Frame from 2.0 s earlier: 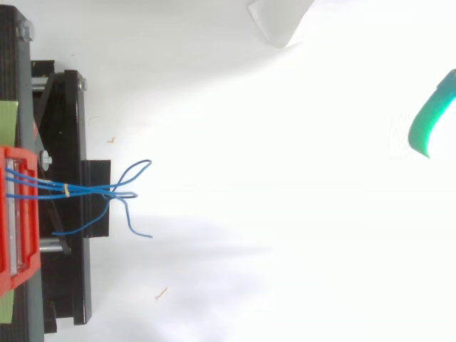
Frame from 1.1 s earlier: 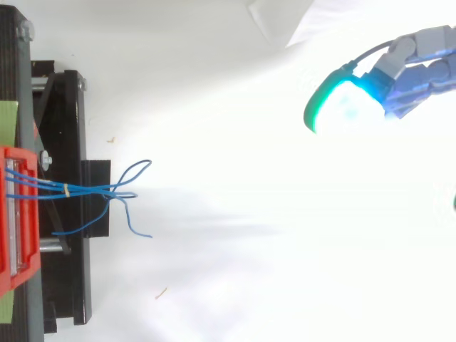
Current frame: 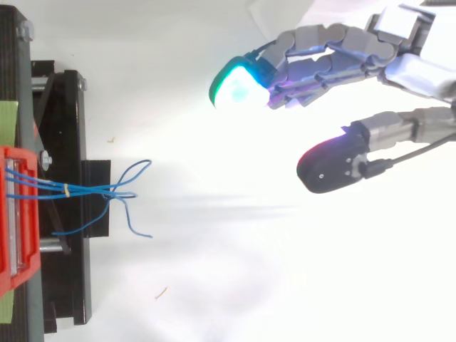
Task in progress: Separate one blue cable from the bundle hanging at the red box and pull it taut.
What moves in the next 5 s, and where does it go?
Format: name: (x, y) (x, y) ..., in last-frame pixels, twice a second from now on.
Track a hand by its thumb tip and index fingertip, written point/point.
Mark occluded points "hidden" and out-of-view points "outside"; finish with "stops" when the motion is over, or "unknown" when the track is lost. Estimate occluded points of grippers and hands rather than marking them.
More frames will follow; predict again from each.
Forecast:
blue cable: (100, 187) (100, 187) (100, 187) (99, 188) (87, 198) (83, 213) (99, 208) (115, 198) (124, 190) (128, 194) (128, 197)
blue cable: (91, 191) (91, 191) (91, 191) (91, 192) (86, 197) (87, 213) (97, 209) (108, 202) (118, 196) (116, 198) (118, 200)
blue cable: (80, 194) (80, 194) (80, 194) (80, 194) (78, 200) (76, 214) (84, 211) (93, 205) (98, 198) (100, 202) (100, 204)
five-fingered robot hand: (296, 167)/(224, 112) (219, 168)/(165, 118) (180, 197)/(125, 156) (167, 205)/(109, 169) (140, 230)/(80, 198) (131, 250)/(69, 225) (124, 230)/(83, 227) (120, 213)/(95, 221) (124, 215)/(98, 214) (125, 231)/(109, 219) (125, 226)/(110, 220)

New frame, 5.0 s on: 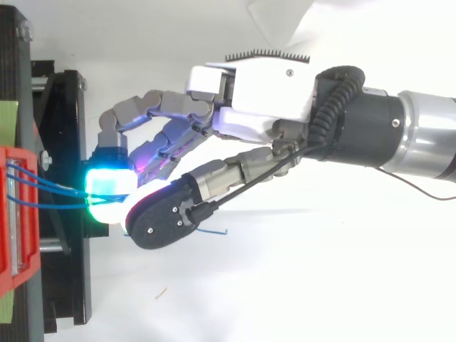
blue cable: (128, 197) (126, 200) (126, 205) (125, 210) (123, 214) (120, 214) (119, 213) (124, 214) stops
blue cable: (118, 200) (112, 211) (112, 216) (109, 225) (106, 232) (105, 231) (103, 229) (108, 231) (104, 229) (106, 231) (109, 231)
blue cable: (100, 204) (99, 208) (98, 212) (98, 217) (97, 220) stops
five-fingered robot hand: (125, 226)/(110, 220) (126, 241)/(105, 225) (128, 247)/(103, 229) (131, 255)/(106, 233) (133, 262)/(109, 236) (131, 263)/(114, 239) (132, 266)/(121, 240) (140, 280)/(123, 241) (130, 263)/(123, 241) (136, 272)/(123, 241) (119, 239)/(124, 241)

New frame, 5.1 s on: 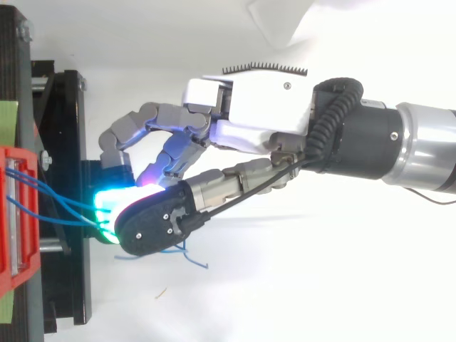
five-fingered robot hand: (115, 230)/(124, 241) (122, 244)/(123, 240) (130, 259)/(121, 238) (127, 254)/(122, 239) (124, 249)/(122, 239) (122, 246)/(122, 239) (118, 241)/(123, 239) (127, 254)/(124, 240) (135, 267)/(125, 240) (127, 250)/(126, 241) (129, 259)/(126, 243)

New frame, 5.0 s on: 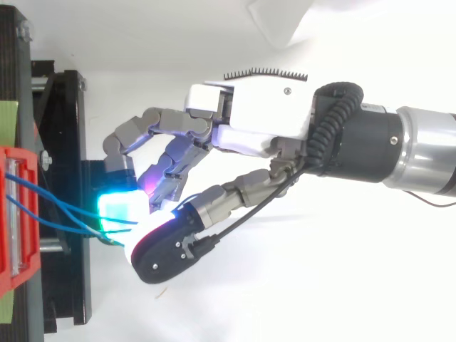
blue cable: (105, 237) (105, 238) (105, 238) (105, 239) (105, 242) (104, 244) (102, 244) (96, 244) (89, 243) (85, 243) (85, 242)
blue cable: (97, 232) (97, 234) (97, 235) (97, 237) (96, 241) (95, 245) (93, 245) (85, 248) (78, 251) (74, 252) (74, 252)
five-fingered robot hand: (129, 259)/(126, 243) (128, 256)/(128, 243) (126, 252)/(129, 243) (127, 252)/(131, 243) (133, 264)/(131, 244) (138, 271)/(132, 244) (130, 264)/(131, 247) (127, 255)/(132, 247) (125, 247)/(133, 247) (123, 243)/(133, 247) (121, 246)/(134, 247)

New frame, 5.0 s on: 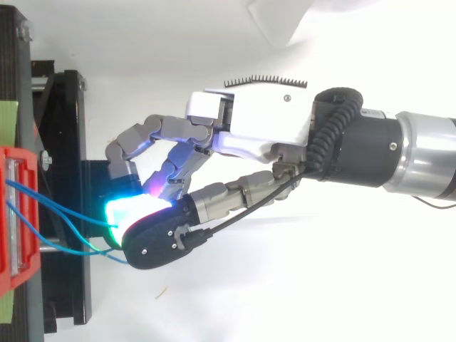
blue cable: (133, 228) (144, 231) (163, 231) (173, 220) (169, 213) (166, 227) (166, 216) (167, 200) (169, 184) stops
blue cable: (85, 242) (85, 236) (86, 228) (89, 221) (89, 218) (87, 223) (88, 219) (89, 213) (91, 207) stops
blue cable: (74, 252) (75, 260) (76, 268) (78, 263) (78, 257) (76, 262) (76, 259) (77, 253) (78, 247) stops
five-fingered robot hand: (121, 246)/(134, 247) (134, 252)/(146, 249) (155, 256)/(168, 248) (164, 243)/(176, 237) (154, 236)/(165, 231) (152, 253)/(165, 244) (153, 239)/(166, 235) (154, 216)/(168, 220) (155, 194)/(171, 206) (154, 189)/(171, 200) (152, 187)/(172, 195)

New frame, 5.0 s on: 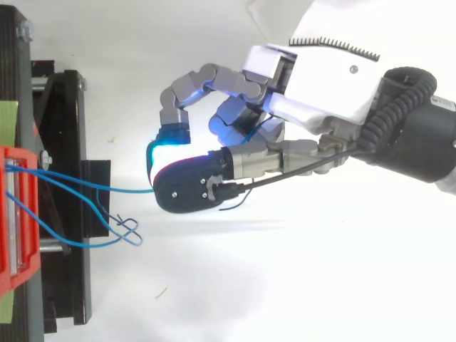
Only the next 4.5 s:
blue cable: (170, 187) (169, 189) (169, 191) (169, 191) (169, 190) (168, 193) (167, 197) (165, 200) stops
five-fingered robot hand: (152, 187)/(172, 195) (152, 201)/(171, 201) (152, 207)/(170, 204) (154, 211)/(170, 204) (150, 207)/(169, 205) (149, 213)/(167, 207) (148, 215)/(164, 211) (146, 217)/(162, 215) stops

